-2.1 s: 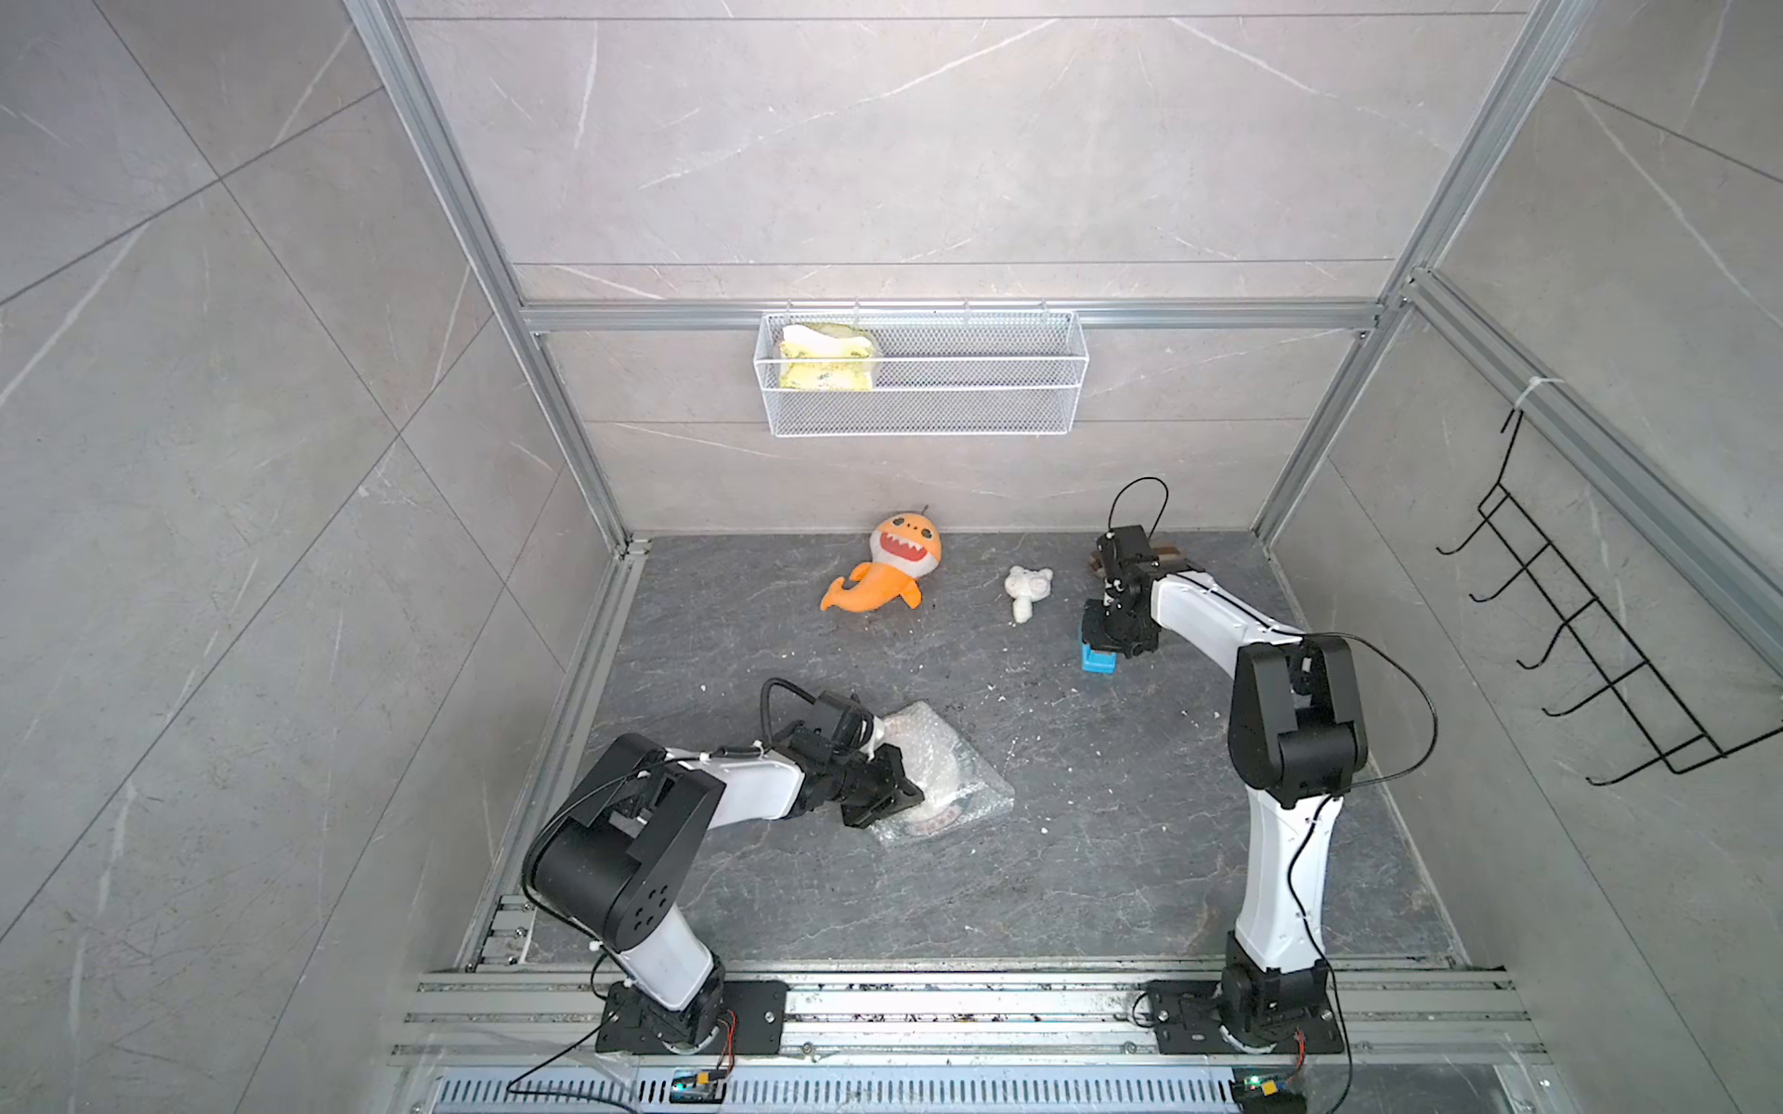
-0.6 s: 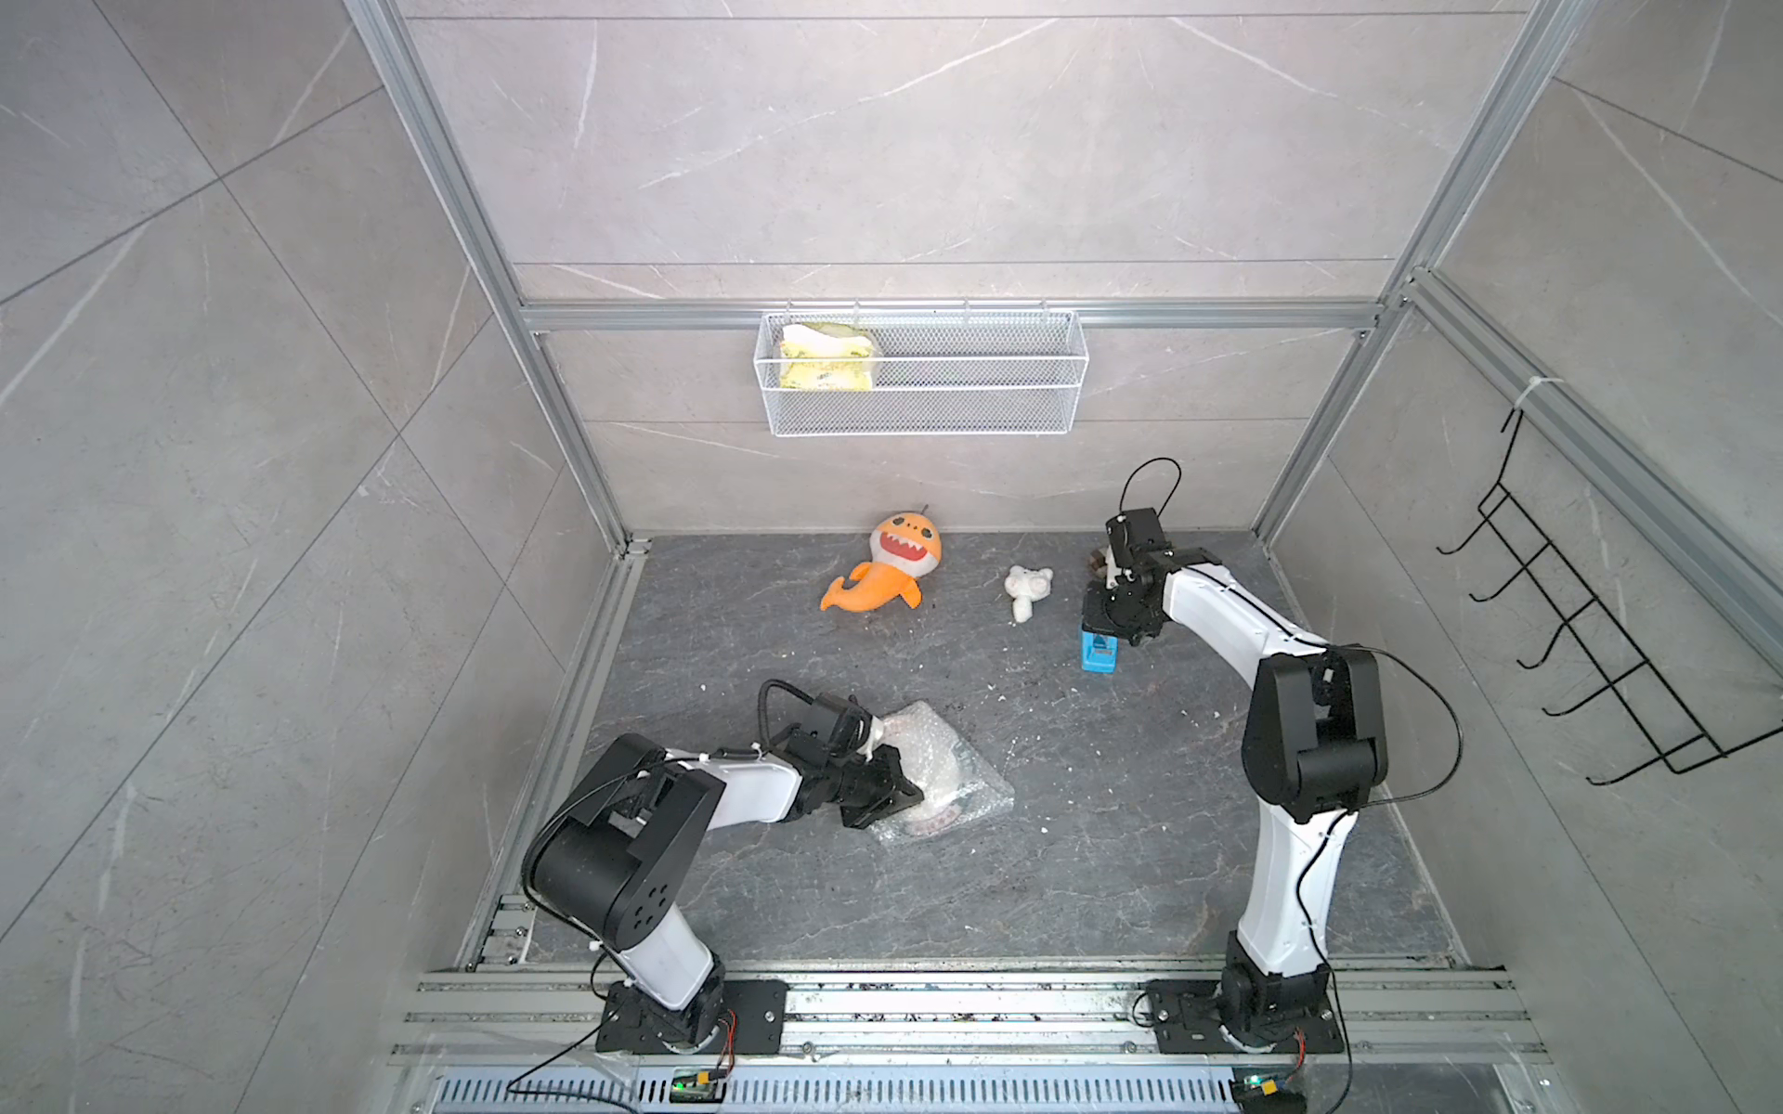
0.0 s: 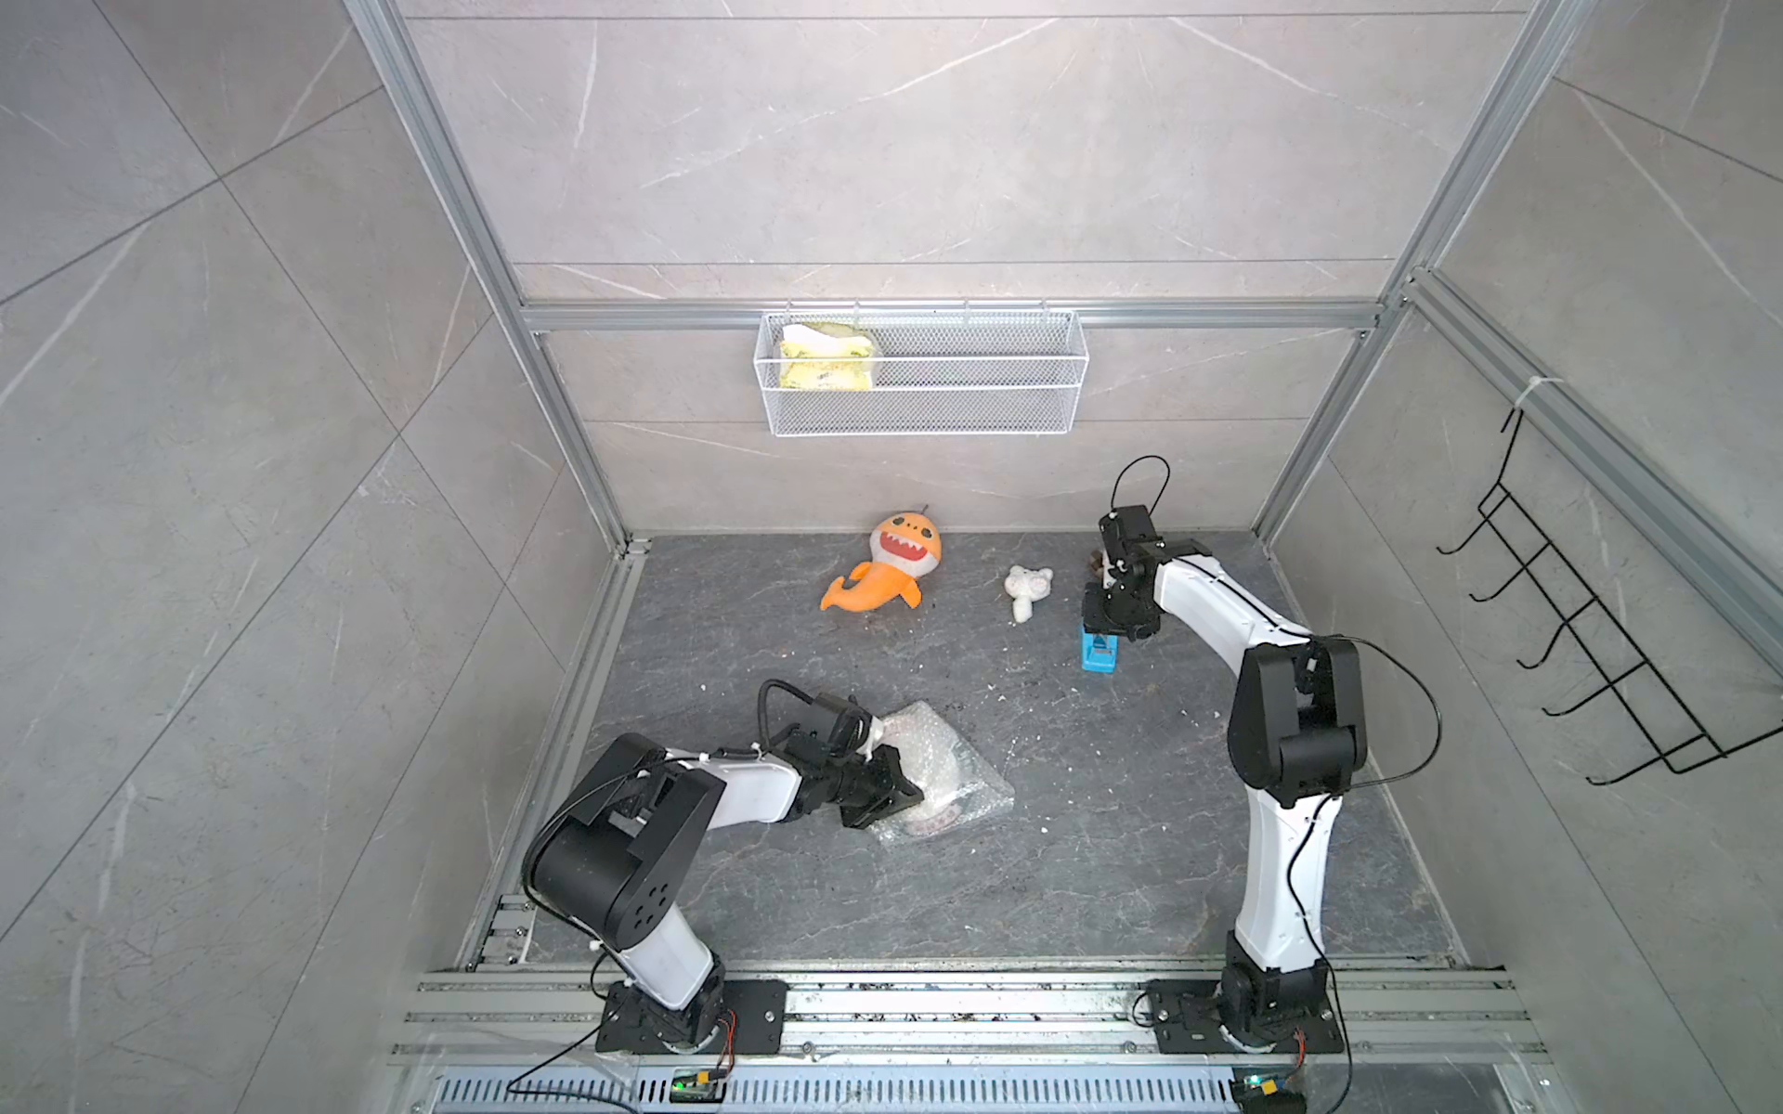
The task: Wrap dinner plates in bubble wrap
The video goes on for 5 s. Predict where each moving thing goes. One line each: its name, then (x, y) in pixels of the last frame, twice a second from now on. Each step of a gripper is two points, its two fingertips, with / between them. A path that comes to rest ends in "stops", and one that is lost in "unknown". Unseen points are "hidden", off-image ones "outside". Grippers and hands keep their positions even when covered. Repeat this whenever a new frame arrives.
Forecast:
right gripper: (1087, 624)/(1103, 632) (1087, 639)/(1103, 645) (1088, 636)/(1104, 643) (1090, 633)/(1106, 642) (1095, 652)/(1109, 663) (1092, 678)/(1106, 690) (1084, 705)/(1098, 716) (1075, 705)/(1087, 716) (1081, 719)/(1087, 732) (1083, 696)/(1090, 709) (1086, 674)/(1094, 686)

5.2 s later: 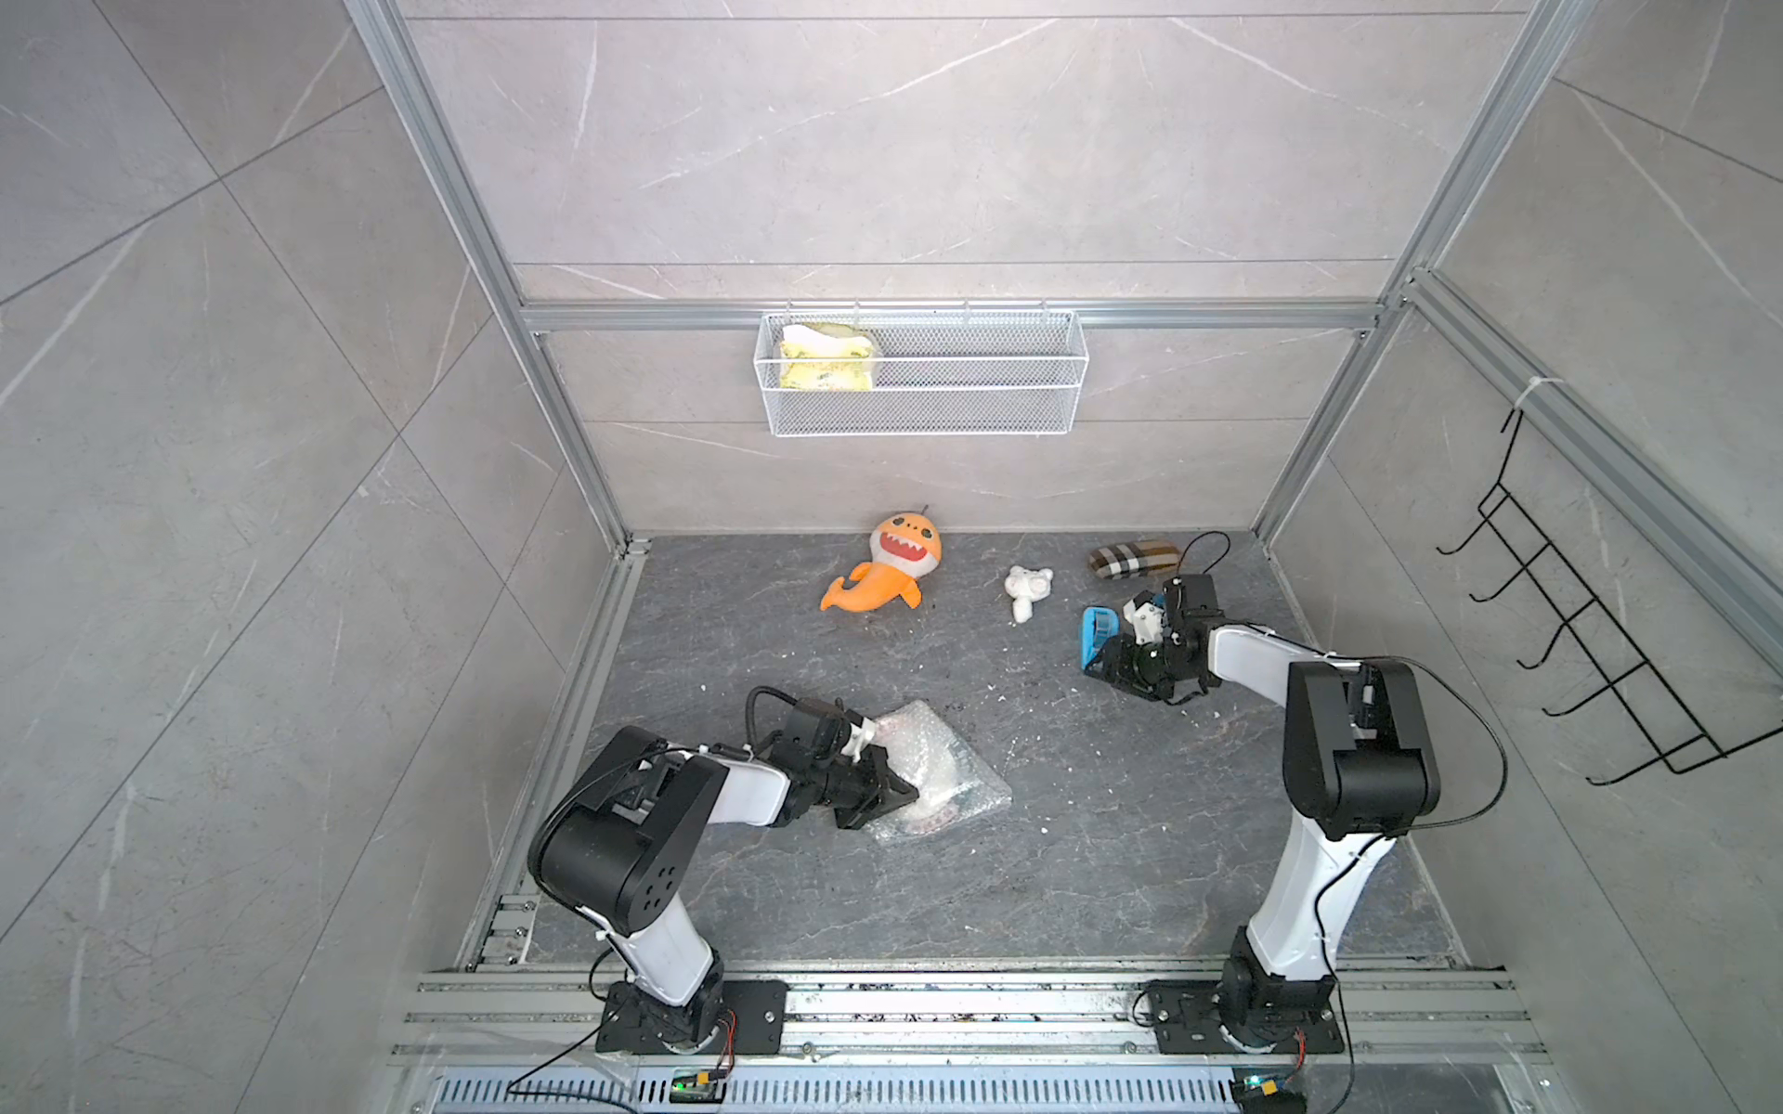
right gripper: (1087, 666)/(1095, 677) (1084, 674)/(1092, 685) (1089, 668)/(1098, 680) (1088, 682)/(1096, 692) (1089, 692)/(1097, 701) (1093, 695)/(1102, 705) (1095, 704)/(1104, 712) (1096, 723)/(1106, 731) (1097, 742)/(1108, 750) (1052, 756)/(1064, 764) (977, 768)/(988, 776)

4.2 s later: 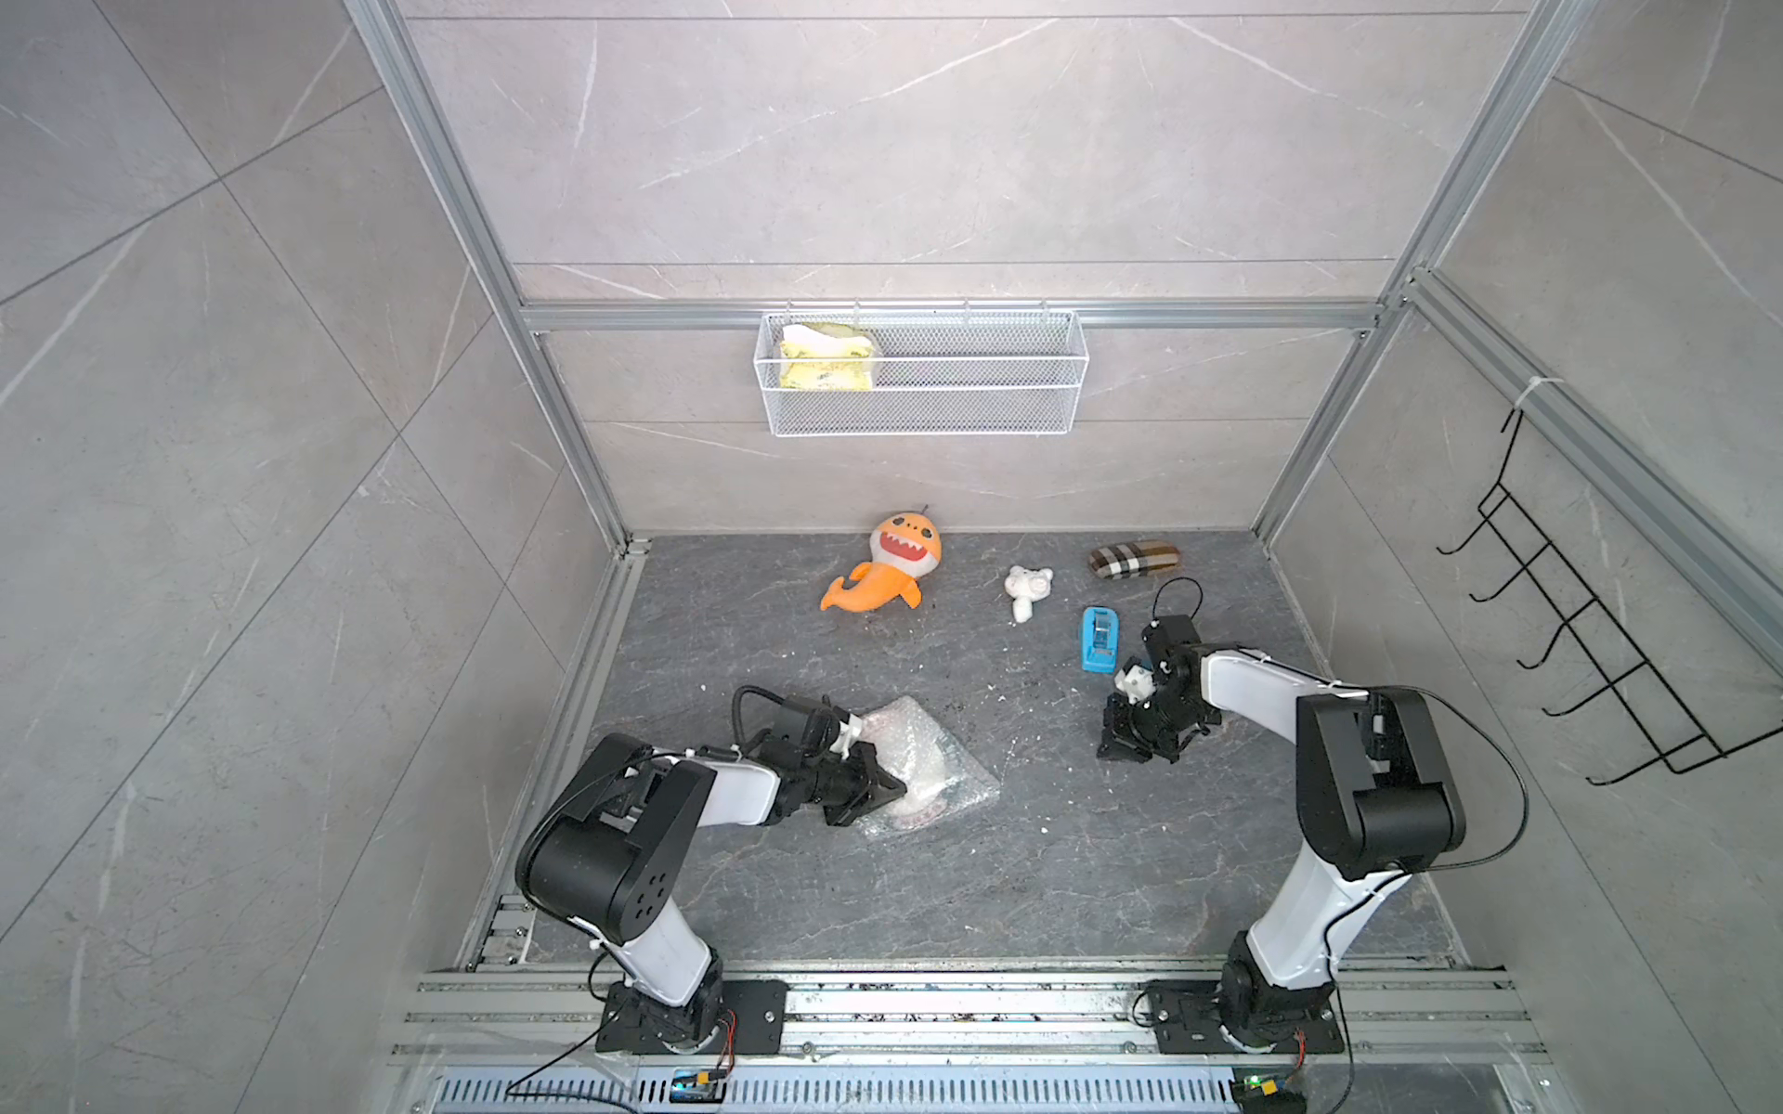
right gripper: (1098, 749)/(1109, 758) (1022, 761)/(1033, 769) (947, 772)/(958, 781) (915, 789)/(928, 795) (912, 797)/(926, 802) (911, 797)/(925, 802) (911, 797)/(925, 802) (915, 796)/(929, 802) (934, 794)/(948, 802) (921, 778)/(933, 787) (921, 787)/(932, 793)

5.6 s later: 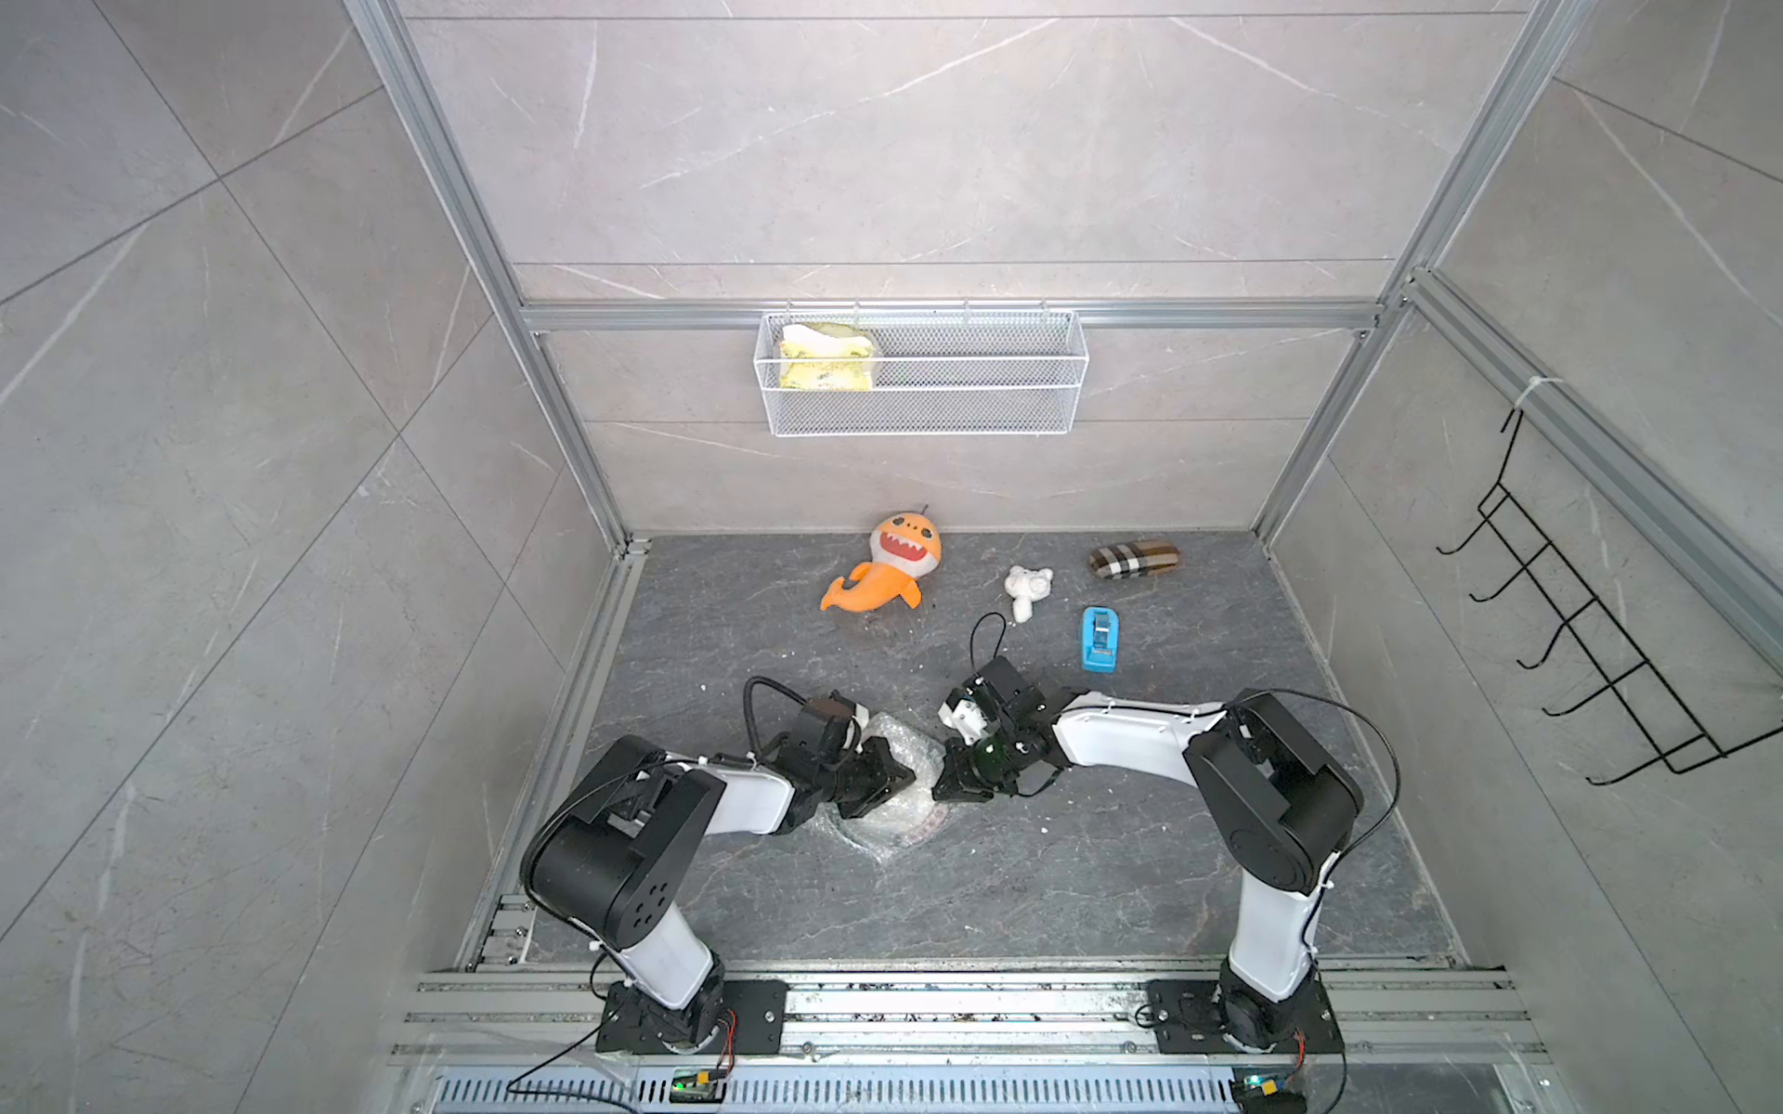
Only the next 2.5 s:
left gripper: (917, 780)/(903, 763) (889, 769)/(878, 752) (831, 750)/(831, 732) (776, 732)/(778, 707) (747, 726)/(732, 686) (749, 731)/(737, 695)
right gripper: (933, 791)/(944, 799) (942, 791)/(953, 799) (966, 748)/(976, 761) (1012, 704)/(1025, 716) (1098, 684)/(1123, 685) (1121, 704)/(1144, 706)

